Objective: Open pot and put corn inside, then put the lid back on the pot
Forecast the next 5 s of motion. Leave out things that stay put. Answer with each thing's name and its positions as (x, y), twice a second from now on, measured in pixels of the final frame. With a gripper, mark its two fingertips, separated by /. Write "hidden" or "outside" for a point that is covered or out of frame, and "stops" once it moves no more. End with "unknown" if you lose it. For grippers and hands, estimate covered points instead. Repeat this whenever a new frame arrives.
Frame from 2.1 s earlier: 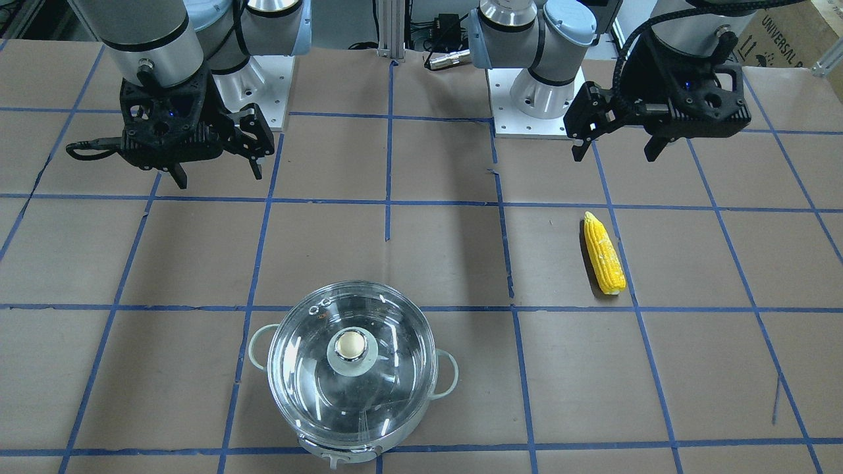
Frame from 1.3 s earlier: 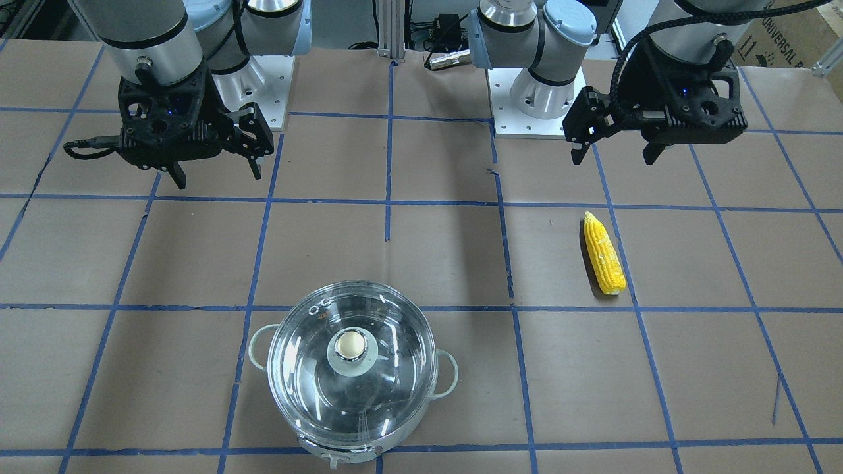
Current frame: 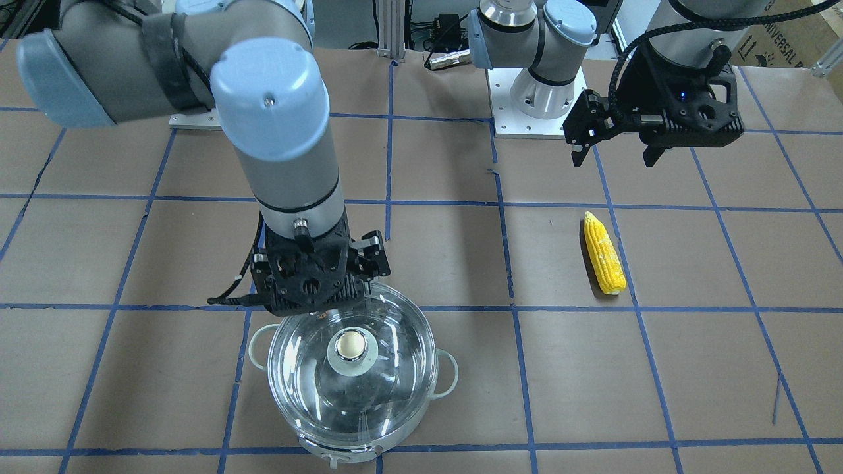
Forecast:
glass pot lid: (352, 361) (352, 361) (352, 361) (352, 361) (352, 361) (352, 361) (350, 361) (349, 361) (347, 357) (326, 343) (216, 328)
robot's left gripper: (644, 163)/(578, 162) (644, 164)/(578, 163) (644, 165)/(577, 164) (643, 166)/(577, 165) (642, 167)/(577, 166) (642, 167)/(577, 166) (643, 167)/(577, 166) (643, 166)/(577, 165) (646, 164)/(580, 164) (652, 168)/(586, 165) (666, 207)/(610, 203)
robot's right gripper: (359, 288)/(292, 297) (375, 323)/(311, 336) (378, 328)/(314, 342) (376, 337)/(313, 341) (377, 342)/(315, 345) (376, 352)/(314, 355) (372, 355)/(314, 357) (362, 357)/(327, 359) (361, 357)/(327, 359) (353, 330)/(314, 333) (216, 269)/(166, 272)

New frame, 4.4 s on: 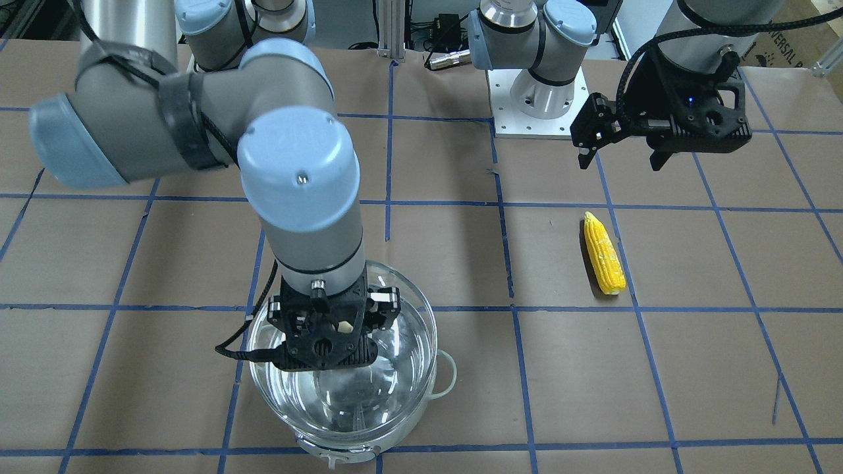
glass pot lid: (342, 345) (232, 330) (121, 315) (84, 325) (75, 345) (67, 366) (75, 371) (85, 373) (91, 376) (93, 380) (104, 381)
yellow corn cob: (603, 254) (603, 254) (603, 254) (604, 254) (604, 255) (605, 255) (538, 280) (461, 308) (407, 334) (370, 357) (354, 364)
robot's left gripper: (651, 166)/(585, 164) (666, 199)/(608, 196) (655, 235)/(607, 234) (630, 261)/(588, 262) (618, 266)/(592, 266) (609, 269)/(590, 269) (568, 276)/(552, 276) (477, 311)/(458, 311) (397, 356)/(379, 356) (377, 368)/(360, 367) (394, 370)/(345, 363)
robot's right gripper: (357, 339)/(320, 341) (237, 272)/(187, 276) (123, 281)/(71, 283) (61, 330)/(14, 331) (67, 348)/(21, 348) (69, 363)/(22, 364) (79, 363)/(31, 364) (87, 365)/(40, 366) (96, 372)/(49, 374) (99, 374)/(52, 376) (101, 375)/(55, 377)

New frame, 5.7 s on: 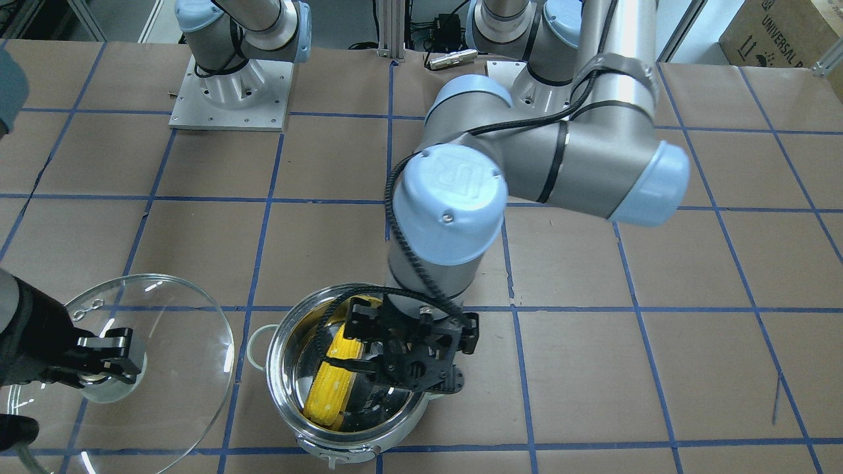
glass pot lid: (122, 381) (193, 362) (264, 343) (326, 328) (342, 340) (342, 345) (346, 348) stops
robot's left gripper: (460, 345)/(391, 337) (574, 262)/(506, 261) (624, 208)/(558, 208) (639, 195)/(571, 194) (647, 187)/(578, 186) stops
robot's right gripper: (138, 370)/(91, 374) (244, 341)/(201, 344) (311, 318)/(274, 321) (340, 321)/(306, 323) (354, 332)/(320, 334) (356, 338)/(322, 340) (360, 339)/(326, 341) (364, 341)/(330, 343) (366, 342)/(333, 343) (367, 343)/(334, 345) (368, 351)/(334, 353)

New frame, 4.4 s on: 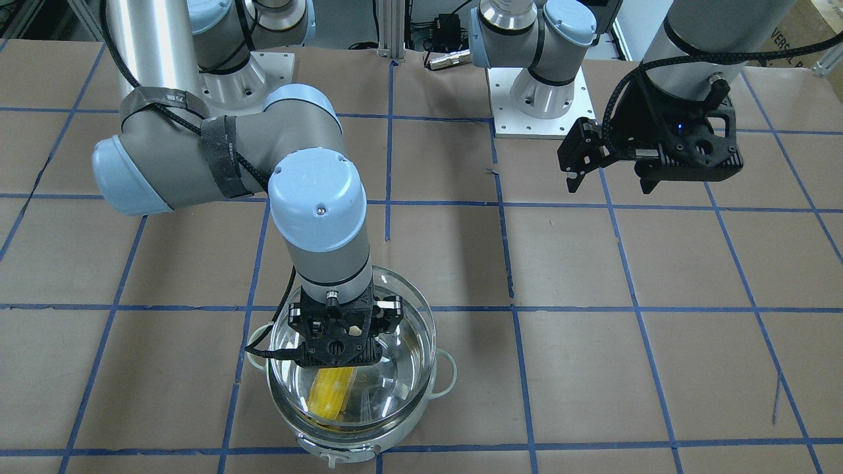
glass pot lid: (352, 346) (351, 350) (351, 353) (351, 356) stops
robot's right gripper: (367, 343)/(334, 345) (368, 350)/(334, 352) (366, 352)/(333, 354) (363, 354)/(329, 356) (364, 359)/(330, 362) (365, 364)/(331, 367) (374, 360)/(319, 364) (341, 341)/(272, 346) (254, 268)/(180, 279) (234, 177)/(162, 184) (239, 159)/(167, 163)

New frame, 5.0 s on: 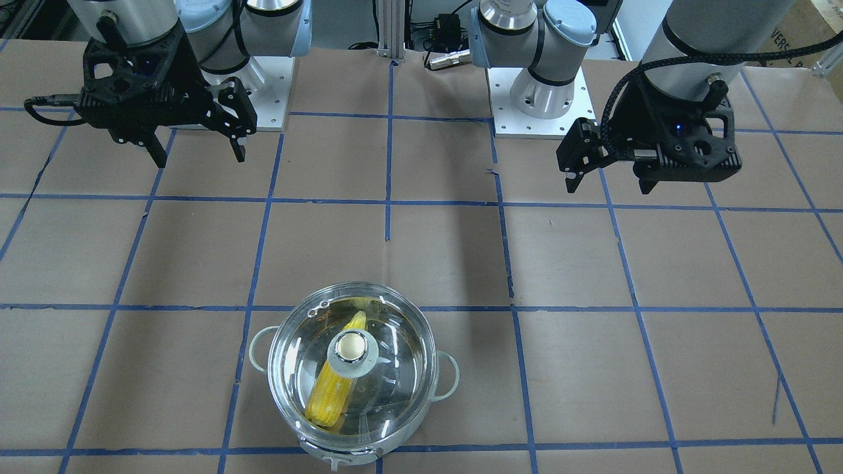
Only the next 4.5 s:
robot's right gripper: (239, 159)/(167, 163) (235, 138)/(160, 140) (230, 148)/(154, 150) (227, 151)/(151, 153) (222, 154)/(145, 158) stops

